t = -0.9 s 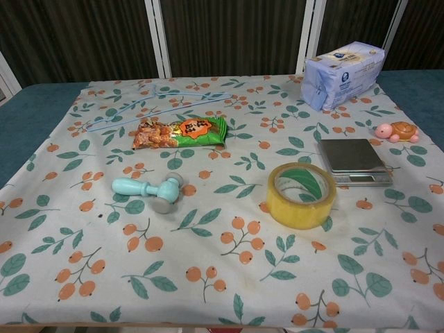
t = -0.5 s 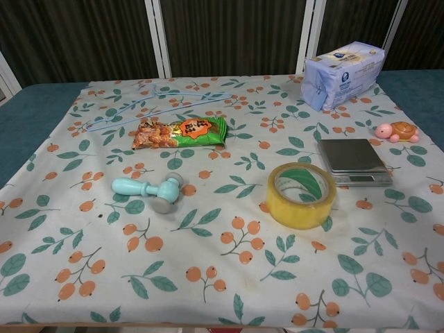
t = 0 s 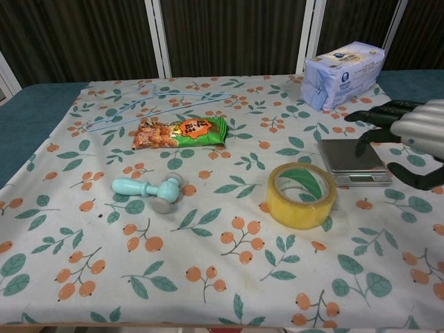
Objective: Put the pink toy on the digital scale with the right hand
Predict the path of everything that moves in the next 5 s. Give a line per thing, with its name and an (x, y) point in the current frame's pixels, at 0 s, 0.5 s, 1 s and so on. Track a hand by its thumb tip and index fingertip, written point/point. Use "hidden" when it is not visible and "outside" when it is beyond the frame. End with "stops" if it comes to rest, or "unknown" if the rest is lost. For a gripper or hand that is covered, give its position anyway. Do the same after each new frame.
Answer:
pink toy turtle: hidden hidden (398, 132) (398, 132) (398, 132) (398, 132) (398, 132) (398, 132) (404, 133) (389, 119) (354, 131)
right robot hand: (389, 166)/(359, 155) (365, 174)/(343, 167) (361, 180)/(341, 174) (360, 183)/(339, 177) (362, 184)/(337, 174) (393, 162)/(364, 126) (413, 139)/(388, 100) (402, 142)/(386, 119) (400, 139)/(394, 123) (385, 126)/(379, 110) (362, 142)/(343, 123)

